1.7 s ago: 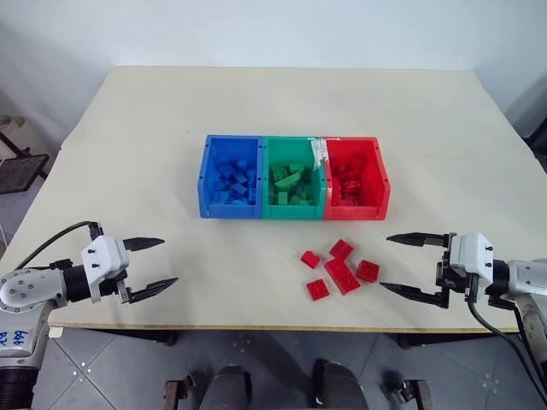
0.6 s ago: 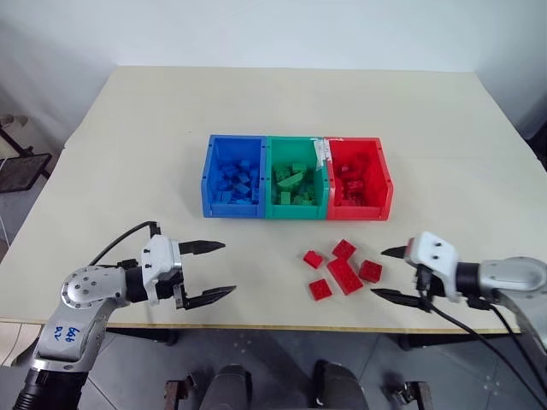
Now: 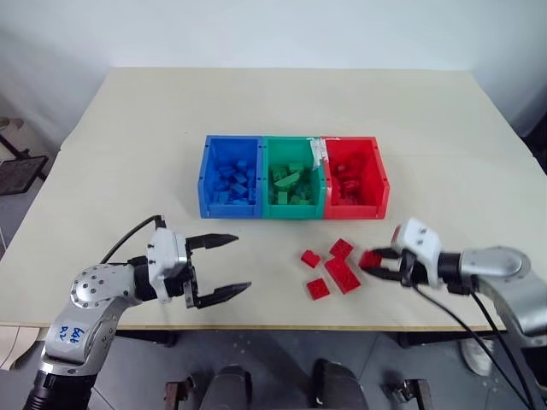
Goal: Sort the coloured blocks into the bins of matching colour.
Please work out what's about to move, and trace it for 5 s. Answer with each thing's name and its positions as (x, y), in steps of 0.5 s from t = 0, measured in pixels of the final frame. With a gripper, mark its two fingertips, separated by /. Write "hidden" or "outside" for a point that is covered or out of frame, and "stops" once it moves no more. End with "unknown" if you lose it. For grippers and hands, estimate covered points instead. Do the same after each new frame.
red square brick: (369, 261) (362, 227) (356, 193) (347, 191) (349, 191) (347, 191) (344, 192) (346, 194) (347, 195) (353, 196) (348, 195)
red square brick: (341, 249) (341, 250) (342, 250) (335, 248) (338, 247) (346, 210) (348, 170) (343, 181) (344, 181) (350, 182) (344, 181)
red square brick: (347, 282) (347, 283) (348, 284) (342, 281) (342, 282) (340, 282) (338, 282) (339, 281) (340, 281) (347, 277) (362, 193)
red square brick: (337, 268) (337, 269) (338, 270) (332, 268) (329, 269) (322, 270) stops
left gripper: (238, 237)/(251, 283) (222, 228)/(236, 269) (205, 218)/(221, 256) (224, 235)/(235, 276) (224, 235)/(234, 277) (214, 224)/(230, 263) (198, 211)/(222, 245) (219, 232)/(233, 271) (237, 249)/(241, 294) (226, 252)/(231, 297) (215, 222)/(232, 261)
right gripper: (369, 251)/(361, 268) (385, 235)/(373, 262) (402, 220)/(385, 255) (391, 234)/(378, 271) (341, 234)/(335, 261) (333, 202)/(326, 217) (350, 143)/(331, 163) (385, 204)/(369, 240) (373, 261)/(366, 303) (345, 265)/(340, 289) (364, 181)/(347, 200)

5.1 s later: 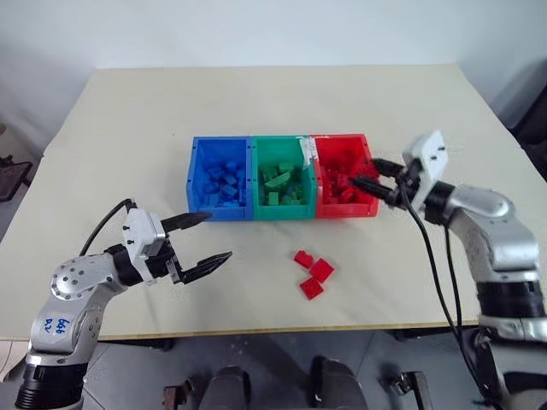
red square brick: (366, 172) (359, 177) (352, 181) (347, 185) (344, 185) (344, 185) (343, 185) (343, 185) (344, 185) hidden hidden
red square brick: (321, 270) (322, 270) (322, 270) (323, 270) (315, 266) (313, 265) (313, 264) (315, 258) (323, 232) (333, 204) (339, 187)
small red brick: (303, 259) (304, 259) (304, 258) (305, 258) (300, 256) (298, 255) (298, 255) (297, 255) stops
left gripper: (213, 214)/(232, 252) (217, 228)/(232, 268) (221, 242)/(232, 285) (222, 255)/(230, 299) (216, 251)/(228, 294) (215, 245)/(229, 287) (216, 243)/(231, 286) (218, 243)/(231, 286) (218, 239)/(233, 281) (216, 231)/(234, 270) (223, 236)/(238, 278)
right gripper: (370, 161)/(350, 179) (358, 191)/(346, 218) (346, 221)/(342, 257) (327, 247)/(330, 288) (324, 252)/(325, 269) (329, 236)/(325, 259) (321, 240)/(312, 263) (313, 242)/(304, 261) (323, 218)/(316, 235) (347, 183)/(332, 207) (369, 195)/(357, 229)

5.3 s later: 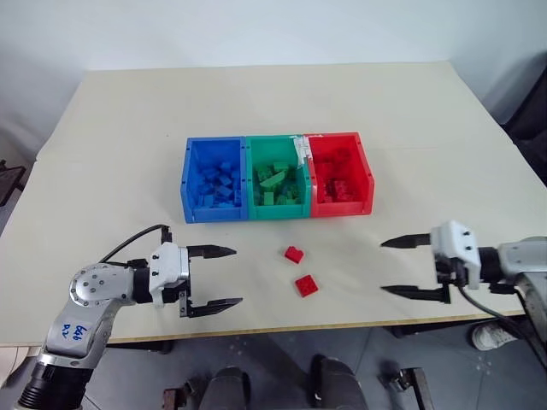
red square brick: (306, 286) (309, 286) (303, 284) (317, 226) (334, 182) (336, 182) (338, 183) (337, 183) (336, 183) (333, 182) (332, 181)
small red brick: (293, 255) (296, 255) (296, 255) (294, 255) (292, 255) (293, 255) (295, 253) (303, 231) (327, 163) (320, 168) (319, 167)
left gripper: (237, 252)/(243, 299) (221, 260)/(231, 304) (219, 256)/(232, 301) (216, 238)/(232, 278) (216, 227)/(233, 265) (223, 237)/(234, 280) (211, 242)/(223, 284) (211, 235)/(226, 277) (211, 211)/(234, 247) (205, 210)/(230, 244) (181, 228)/(203, 261)
right gripper: (380, 245)/(380, 288) (303, 270)/(312, 312) (303, 273)/(307, 294) (327, 209)/(316, 235) (360, 173)/(340, 205) (378, 231)/(370, 268) (307, 239)/(300, 269) (307, 225)/(303, 237) (338, 153)/(328, 168) (348, 156)/(330, 186) (364, 232)/(359, 272)

